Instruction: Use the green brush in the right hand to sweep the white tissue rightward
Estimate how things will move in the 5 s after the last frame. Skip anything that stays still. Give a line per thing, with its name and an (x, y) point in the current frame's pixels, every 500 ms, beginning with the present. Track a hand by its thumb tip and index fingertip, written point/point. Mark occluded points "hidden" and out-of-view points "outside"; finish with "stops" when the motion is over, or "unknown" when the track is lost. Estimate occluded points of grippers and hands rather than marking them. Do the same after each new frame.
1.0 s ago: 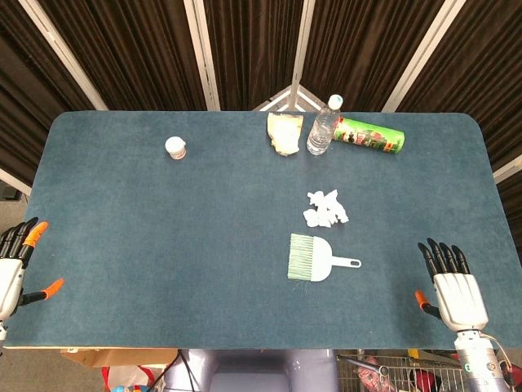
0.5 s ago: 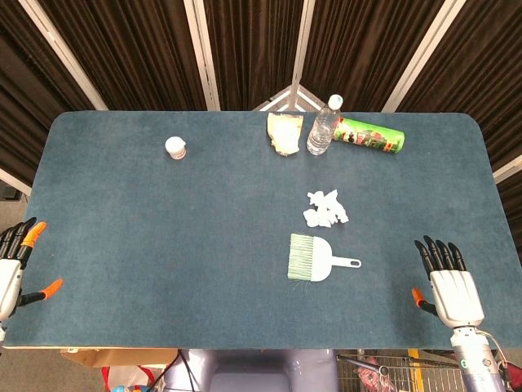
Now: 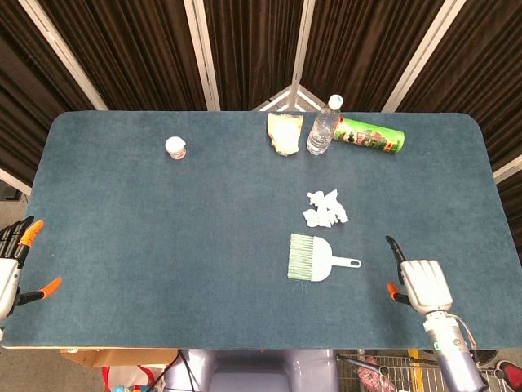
green hand brush: (316, 259) (316, 259) (316, 259) (316, 259) (316, 256) (315, 248) (320, 232) (320, 217) (311, 204) (313, 198) (336, 198)
right robot hand: (388, 283)/(387, 237) (366, 277)/(364, 254) (360, 273)/(360, 257) (354, 269)/(355, 258) (352, 269)/(354, 259) (352, 260)/(355, 249) (352, 240)/(354, 228) (342, 224)/(343, 211) (328, 210)/(329, 197) (331, 201)/(333, 190) (363, 202)/(366, 192)

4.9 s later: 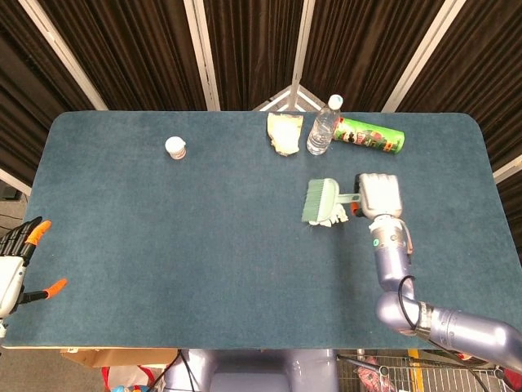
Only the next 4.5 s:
green hand brush: (326, 200) (375, 192) (343, 179) (330, 196) (362, 197) (406, 196) (379, 206) (332, 236) (313, 266) (327, 265)
crumpled white tissue: (329, 210) (353, 207) (354, 207) (354, 207) (365, 211) (383, 210) stops
right robot hand: (353, 203)/(356, 193) (402, 198)/(406, 187) (363, 182)/(366, 171) (351, 196)/(353, 185) (386, 201)/(391, 190) (431, 201)/(437, 190) (401, 209)/(406, 197) (352, 237)/(354, 224) (342, 267)/(340, 244) (371, 269)/(366, 228)

